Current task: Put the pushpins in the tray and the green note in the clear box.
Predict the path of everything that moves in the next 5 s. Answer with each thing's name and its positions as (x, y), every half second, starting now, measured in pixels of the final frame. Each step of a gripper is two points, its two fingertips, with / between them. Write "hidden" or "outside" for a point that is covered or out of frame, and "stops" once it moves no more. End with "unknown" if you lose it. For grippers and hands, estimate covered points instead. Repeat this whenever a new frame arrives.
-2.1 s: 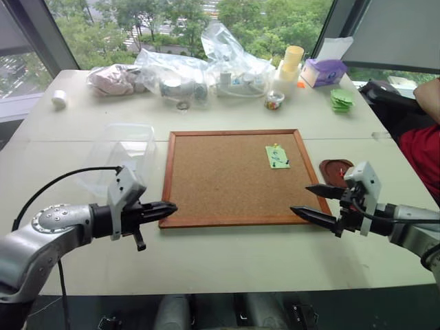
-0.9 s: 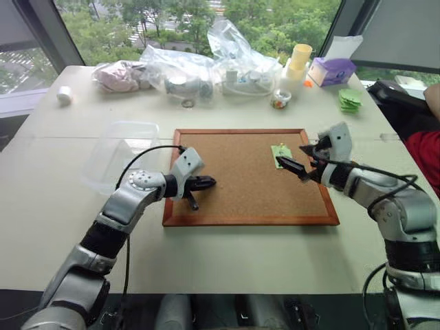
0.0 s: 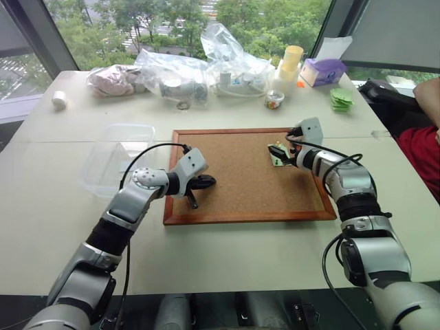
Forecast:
yellow pushpin: (278, 143) (276, 143) (285, 140) (328, 140) (337, 164) (337, 163) (337, 163) (336, 163) (335, 163) (335, 163) hidden
blue pushpin: hidden hidden (288, 161) (289, 162) (286, 162) (286, 162) (286, 162) (286, 162) (286, 162) (287, 162) (325, 152)
right gripper: (269, 147)/(286, 137) (274, 144)/(278, 143) (284, 141)/(287, 139) (326, 141)/(330, 139) (333, 165)/(342, 161) (310, 164)/(325, 160) (287, 163)/(308, 159) (278, 163)/(295, 160) (282, 163)/(288, 161) (285, 162)/(288, 161) (323, 152)/(327, 151)

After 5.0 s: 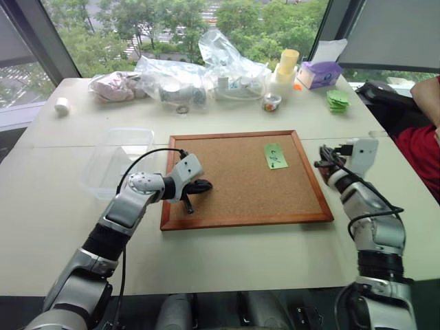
yellow pushpin: hidden (332, 163) (332, 163) (332, 163) (331, 163) (330, 164) (331, 164) (339, 165) (342, 164) (342, 165) (345, 165)
blue pushpin: (325, 152) (340, 171) (339, 172) (339, 173) (338, 173) (337, 173) (338, 173) (346, 174) (349, 173) (349, 173) hidden
green pushpin: (273, 165) (269, 166) (269, 166) (269, 166) (269, 166) (270, 162) (276, 147) (274, 145) (268, 138) (267, 134) (267, 133)
green note: (276, 156) (272, 157) (273, 157) (273, 157) (272, 157) (272, 154) (280, 140) (278, 137) (273, 127) (275, 123) (274, 122)
left gripper: (212, 186)/(211, 184) (210, 187)/(209, 185) (211, 187)/(209, 185) (211, 187)/(210, 185) (210, 187)/(209, 185) (210, 188)/(208, 186) (210, 188)/(209, 186) (229, 175)/(220, 165) (262, 135)/(256, 131) (269, 124)/(265, 121) (269, 124)/(265, 122)
right gripper: (323, 152)/(327, 151) (336, 166)/(345, 165) (306, 163)/(325, 160) (265, 165)/(288, 158) (256, 166)/(279, 158) (267, 161)/(271, 160) (274, 147)/(278, 146) (271, 145)/(276, 144) (265, 138)/(269, 135) (265, 134)/(269, 132) (265, 133)/(269, 132)

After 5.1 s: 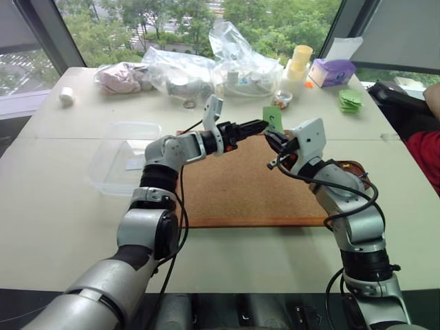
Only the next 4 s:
green pushpin: (267, 133) (263, 137) (295, 126) (332, 136) (345, 165) (338, 168) (336, 170) hidden (338, 172)
green note: (274, 122) (265, 128) (250, 137) (249, 148) (260, 164) (258, 172) (254, 168) (211, 144) (141, 145)
left gripper: (269, 124)/(265, 122) (270, 126)/(267, 126) (257, 133)/(254, 133) (256, 143)/(254, 144) (270, 159)/(268, 160) (268, 167)/(265, 168) (263, 164)/(261, 164) (219, 139)/(216, 140) (147, 140)/(144, 142)
right gripper: (265, 133)/(269, 131) (260, 137)/(264, 135) (293, 125)/(297, 123) (329, 135)/(334, 133) (343, 164)/(347, 163) (338, 161)/(343, 160) (344, 150)/(349, 151) (296, 149)/(313, 139) (235, 164)/(257, 143)

